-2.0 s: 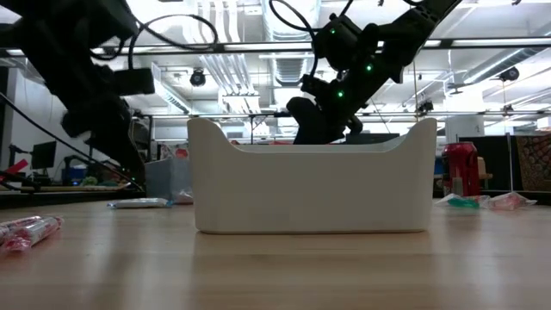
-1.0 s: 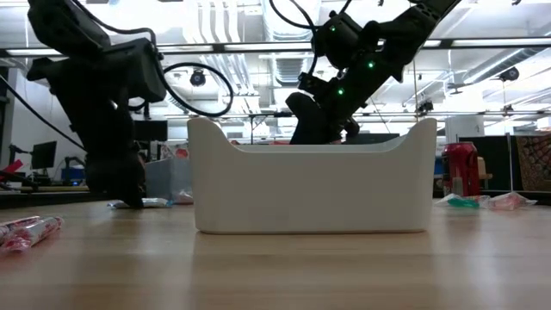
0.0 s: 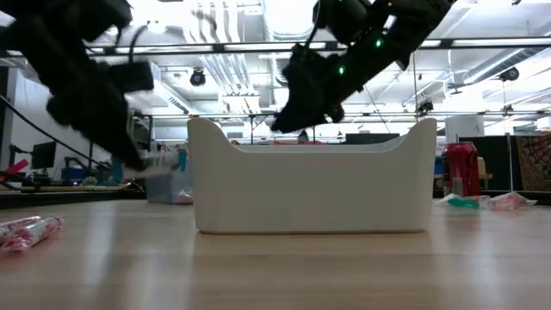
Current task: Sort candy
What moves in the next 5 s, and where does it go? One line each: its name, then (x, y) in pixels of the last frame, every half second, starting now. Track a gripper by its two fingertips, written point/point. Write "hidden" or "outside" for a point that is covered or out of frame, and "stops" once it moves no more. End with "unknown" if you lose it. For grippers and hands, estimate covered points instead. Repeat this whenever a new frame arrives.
white and blue snack bar: (149, 164) (198, 90) (221, 90) (227, 87) (240, 88) (327, 116) (339, 134) hidden hidden hidden hidden
robot's left gripper: (141, 168)/(141, 168) (193, 98)/(193, 98) (219, 94)/(219, 94) (226, 90)/(226, 89) (225, 92)/(225, 87) (211, 99)/(211, 95) (210, 99)/(210, 94) (209, 101)/(208, 96) (205, 101)/(201, 94) stops
robot's right gripper: (273, 130)/(282, 132) (242, 68)/(244, 79) (242, 65)/(244, 77) (243, 70)/(243, 72) (254, 73)/(254, 74) (327, 99)/(327, 100) (340, 113)/(338, 119) (331, 113)/(327, 128) (372, 73)/(367, 95) outside outside

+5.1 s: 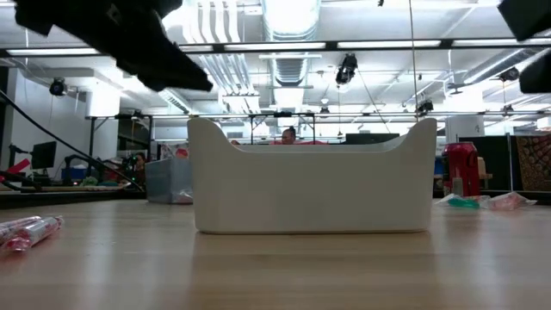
small red wrapped candy: hidden hidden hidden hidden (341, 37) (276, 75) (230, 102) hidden hidden hidden hidden
robot's left gripper: (208, 86)/(203, 80) (202, 29)/(197, 22) (202, 13)/(198, 4) (200, 9)/outside (183, 24)/(179, 13) (148, 18)/(143, 6) (149, 15)/(145, 5) outside outside outside (118, 11)/outside
robot's right gripper: outside outside outside (516, 145)/(515, 145) (340, 45)/(340, 45) (261, 76)/(262, 77) (228, 99)/(228, 99) (205, 121)/(206, 121) (200, 131)/(202, 130) (199, 135)/(210, 135) (203, 103)/(212, 104)

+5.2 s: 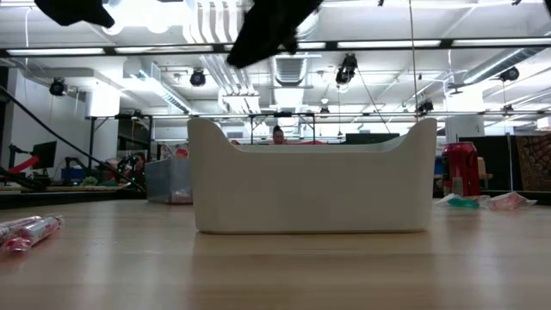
pink wrapped candy bar: (34, 233) (34, 233) (34, 233) (34, 233) (34, 233) (34, 233) (48, 232) (83, 193) (150, 52) (181, 14) (201, 7)
robot's left gripper: (110, 22)/(99, 9) (90, 45)/(69, 33) (47, 104)/outside (57, 167)/outside (92, 176)/(35, 189) (88, 206)/(23, 220) (78, 226)/(36, 237) (74, 203)/(71, 204) (144, 59)/(143, 59) outside outside
robot's right gripper: (229, 67)/(235, 70) outside/(336, 1) outside outside/(395, 8) outside/(393, 6) outside/(393, 6) outside/(392, 6) outside/(383, 5) outside outside outside

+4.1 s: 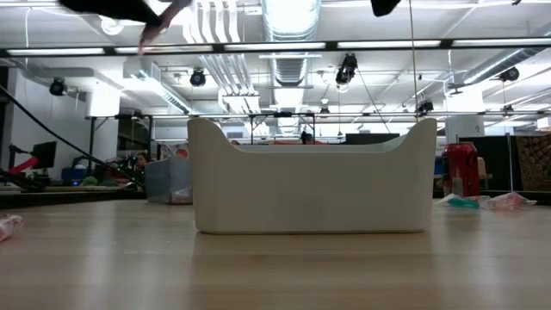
pink wrapped candy bar: (165, 19) (185, 12) (205, 6) (221, 1) (222, 2) (223, 3) (227, 2) (238, 22) (251, 52) hidden hidden
robot's left gripper: (160, 25)/(160, 25) outside outside outside outside outside outside outside (220, 21)/(224, 17) (225, 33)/(228, 29) (225, 52)/(226, 48)
robot's right gripper: outside outside outside outside outside outside outside outside (264, 95)/(266, 95) (301, 143)/(308, 142) (305, 125)/(314, 132)

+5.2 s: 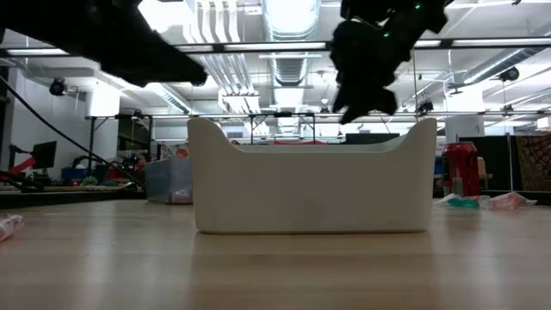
green wrapped candy: (459, 201) (459, 201) (459, 201) (451, 189) (437, 169) (334, 104) (259, 93) (220, 108) hidden hidden hidden
robot's left gripper: (204, 74)/(203, 71) (160, 82)/(157, 79) (162, 46)/(161, 42) (164, 38)/(163, 34) (165, 44)/(164, 41) (165, 44)/(164, 41) (157, 21)/(156, 17) (148, 21)/(146, 16) (147, 22)/(145, 17) stops
robot's right gripper: (332, 113)/(339, 123) (431, 153)/(439, 153) (455, 192)/(463, 186) (454, 208)/(456, 206) (437, 178)/(438, 178) (325, 91)/(326, 91) (254, 80)/(255, 80) (218, 94)/(218, 95) (205, 128)/(205, 128) (204, 137)/(208, 138) (200, 138)/(214, 144)

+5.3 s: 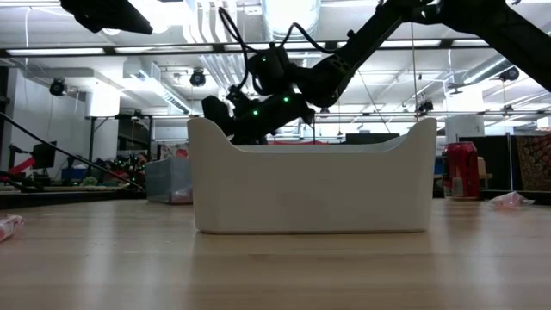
pink wrapped candy bar: (6, 228) (6, 228) (6, 228) (7, 229) (9, 230) (10, 231) (63, 154) (141, 53) (203, 3) (236, 1) (247, 2)
robot's left gripper: (150, 29)/(148, 26) (146, 30)/(143, 26) (114, 55)/(104, 47) (87, 128)/(56, 119) (44, 206)/outside (20, 228)/outside (22, 199)/(17, 199) (147, 49)/(146, 49) outside outside outside
robot's right gripper: (199, 146)/(213, 153) (198, 115)/(210, 124) (235, 17)/(240, 35) outside/(315, 21) (339, 6)/(329, 35) (340, 7)/(330, 36) (339, 31)/(328, 58) (263, 18)/(261, 40) outside stops

